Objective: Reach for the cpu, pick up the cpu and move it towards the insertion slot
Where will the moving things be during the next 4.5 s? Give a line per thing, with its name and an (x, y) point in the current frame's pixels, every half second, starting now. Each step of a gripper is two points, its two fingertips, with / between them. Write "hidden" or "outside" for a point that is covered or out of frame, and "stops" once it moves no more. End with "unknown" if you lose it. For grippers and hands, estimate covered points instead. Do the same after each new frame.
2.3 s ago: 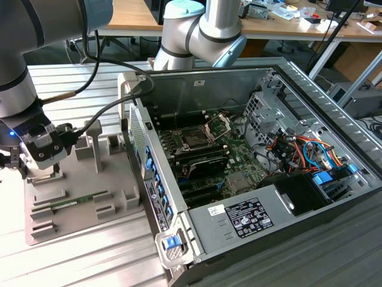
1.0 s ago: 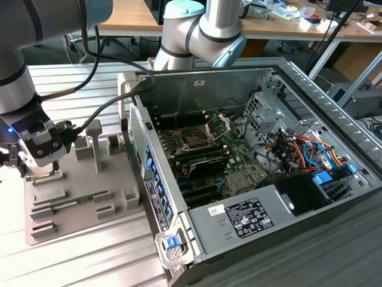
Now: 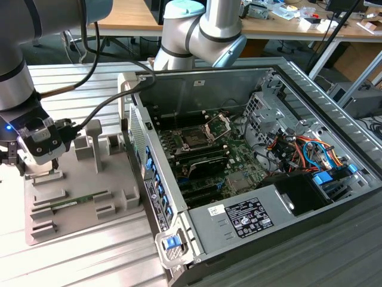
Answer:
square silver CPU chip: (38, 166) (38, 165) (37, 165) (37, 164) (37, 163) (36, 162) (36, 161) (35, 160) stops
gripper: (54, 163)/(26, 169) (53, 162)/(25, 168) (53, 161)/(25, 168) (53, 160)/(25, 167) (53, 159)/(24, 166) (52, 158)/(24, 165) (52, 157)/(23, 164) (52, 156)/(23, 163) stops

